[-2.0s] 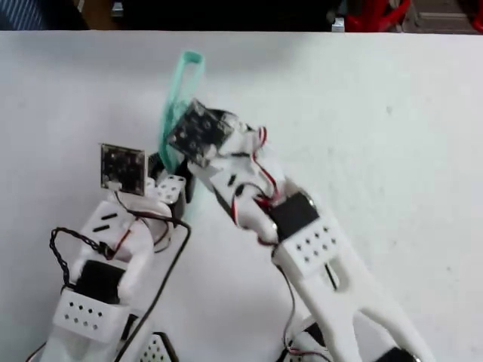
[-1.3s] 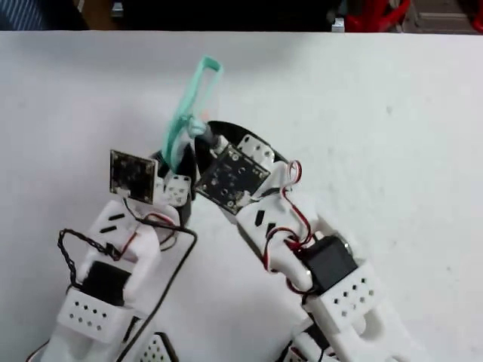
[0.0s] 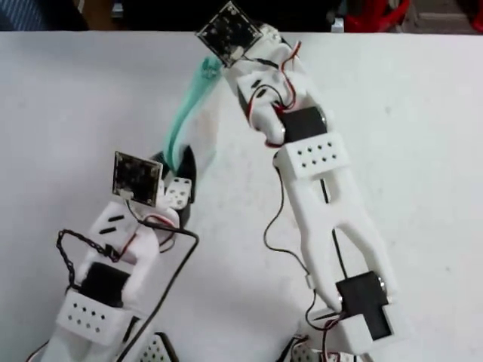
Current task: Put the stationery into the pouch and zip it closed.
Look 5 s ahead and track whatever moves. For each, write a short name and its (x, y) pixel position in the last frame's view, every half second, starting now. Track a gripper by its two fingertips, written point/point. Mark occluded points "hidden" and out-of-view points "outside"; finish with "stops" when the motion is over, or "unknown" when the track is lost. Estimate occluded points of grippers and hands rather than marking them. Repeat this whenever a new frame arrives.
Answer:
translucent pouch with teal zipper: (198, 127) (202, 125) (202, 125) (215, 133) (222, 136) (225, 138) (227, 137) (238, 136) (256, 135) (274, 157) (255, 183)
left gripper: (177, 146)/(188, 145) (178, 145)/(189, 143) (178, 143)/(189, 142) (191, 152)/(202, 150) (198, 154)/(209, 154) (201, 155)/(211, 156) (201, 156)/(211, 157) (200, 161)/(217, 166) (200, 170)/(229, 182) (151, 146)/(184, 147) (155, 144)/(186, 143)
right gripper: (226, 42)/(232, 38) (235, 35)/(241, 30) (281, 36)/(297, 21) (246, 87)/(276, 84) (222, 97)/(254, 90) (225, 102)/(252, 94) (245, 103)/(263, 98) (258, 92)/(269, 89) (287, 75)/(294, 74) (320, 100)/(327, 99) (307, 156)/(315, 156)

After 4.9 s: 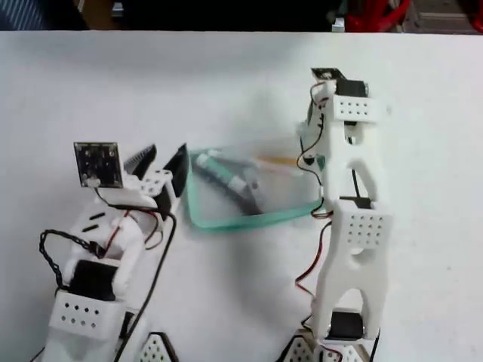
left gripper: (155, 144)/(186, 143) (155, 143)/(186, 143) (116, 138)/(135, 138) (74, 133)/(81, 132) (66, 173)/(72, 173) (61, 217)/(67, 217) (112, 172)/(116, 172) (133, 198)/(138, 198) (136, 233)/(140, 234) (137, 250)/(141, 250) (137, 250)/(141, 250)
right gripper: (308, 155)/(315, 155) (303, 160)/(314, 159) (333, 137)/(343, 137) (366, 113)/(374, 113) (363, 182)/(371, 181) (357, 258)/(365, 256) (324, 177)/(331, 176) (310, 185)/(316, 184) (304, 228)/(309, 227) (301, 249)/(306, 247) (301, 249)/(306, 247)

